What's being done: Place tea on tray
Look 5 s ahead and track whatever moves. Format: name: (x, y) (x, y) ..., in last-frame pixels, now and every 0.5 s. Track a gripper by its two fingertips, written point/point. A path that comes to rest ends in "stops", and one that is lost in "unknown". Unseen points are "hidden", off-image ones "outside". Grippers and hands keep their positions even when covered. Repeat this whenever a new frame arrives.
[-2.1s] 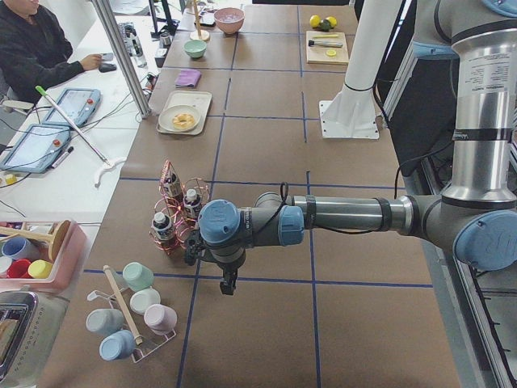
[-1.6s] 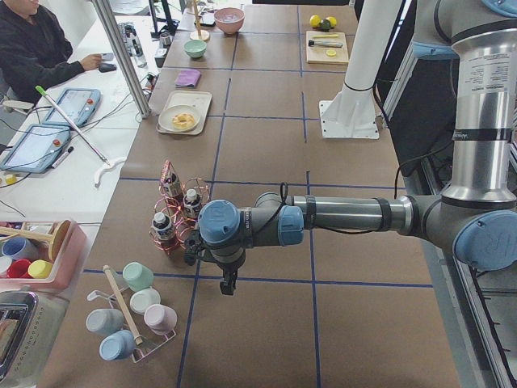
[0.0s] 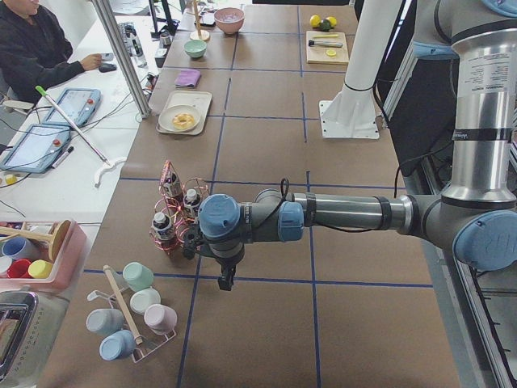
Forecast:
robot's left gripper: (231, 283)/(237, 253) (219, 253)/(230, 226) (212, 211)/(224, 186) (210, 200)/(218, 176) (203, 197)/(207, 174) (194, 211)/(199, 188) (193, 208)/(198, 186) (190, 205)/(195, 184) (189, 204)/(194, 187) stops

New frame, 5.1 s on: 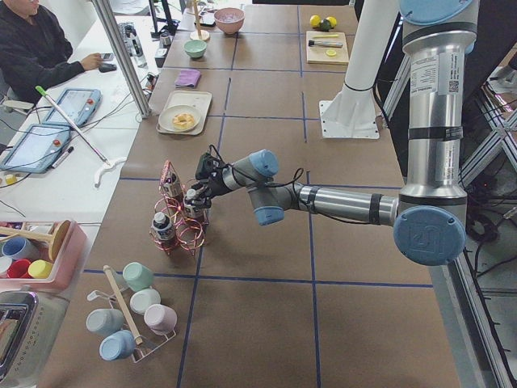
tea bottle with white cap: (194, 209) (194, 208) (194, 208) (192, 206) (190, 204) (190, 199) (193, 184) (198, 170) (211, 158) (224, 138) (237, 118)
robot's left gripper: (189, 203)/(193, 190) (189, 202)/(193, 189) (189, 199)/(191, 192) (187, 197)/(190, 189) (183, 195)/(186, 187) (182, 191)/(185, 183) (181, 178)/(184, 169) (190, 156)/(193, 147) (204, 145)/(206, 136) (227, 123)/(229, 115) (242, 90)/(243, 84)

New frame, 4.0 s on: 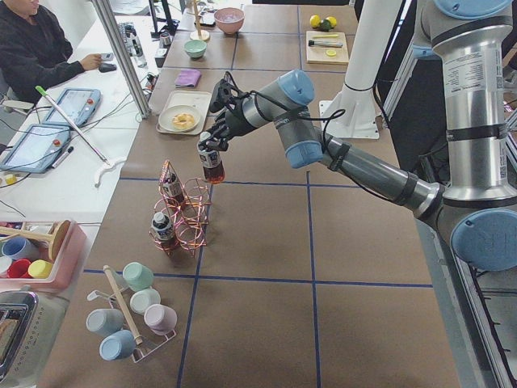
tea bottle with white cap: (211, 159) (224, 139) (237, 118) (250, 98) (248, 96) (244, 96) (241, 97) (243, 99) stops
robot's left gripper: (203, 145)/(206, 137) (226, 124)/(228, 116) (241, 91)/(242, 85) (247, 80)/(248, 74) (241, 76)/(242, 71) (237, 79)/(238, 74) (238, 84)/(238, 79) (239, 85)/(240, 81) (240, 86)/(241, 80) (242, 80)/(245, 66) (235, 82)/(239, 67)

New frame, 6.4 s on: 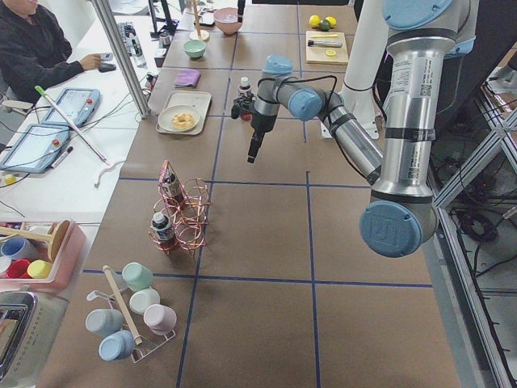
tea bottle with white cap: (246, 100) (246, 100) (246, 100) (246, 100) (246, 100) (245, 100) (242, 97) (234, 89) (214, 79) (192, 77) (190, 80)
robot's left gripper: (251, 161)/(256, 147) (252, 188)/(260, 172) (248, 211)/(257, 192) (245, 218)/(255, 198) stops
robot's right gripper: (239, 22)/(239, 13) (243, 47)/(245, 37) (242, 69)/(244, 58) (241, 83)/(244, 71) (243, 87)/(246, 77) (245, 88)/(246, 80) (244, 86)/(245, 81) (234, 76)/(235, 72) (211, 59)/(212, 55) (187, 60)/(189, 56) (180, 64)/(182, 60)

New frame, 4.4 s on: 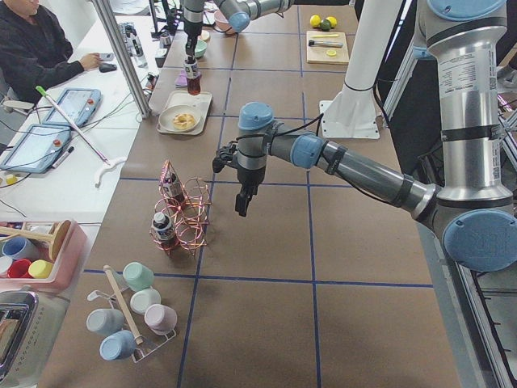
tea bottle with white cap: (192, 76) (191, 79) (189, 82) stops
robot's left gripper: (243, 216)/(253, 196) (242, 215)/(253, 196) (243, 216)/(253, 196) (243, 216)/(253, 196) (243, 216)/(253, 196) (242, 216)/(253, 196) (243, 218)/(252, 198) (243, 248)/(249, 223) (251, 285)/(254, 256) stops
robot's right gripper: (190, 60)/(192, 56) (181, 63)/(182, 59) (180, 66)/(182, 62) (183, 69)/(184, 65) (183, 70)/(185, 65) (182, 70)/(185, 58) (196, 56)/(199, 46) (229, 32)/(229, 23) (241, 17)/(239, 9) (247, 1)/outside outside

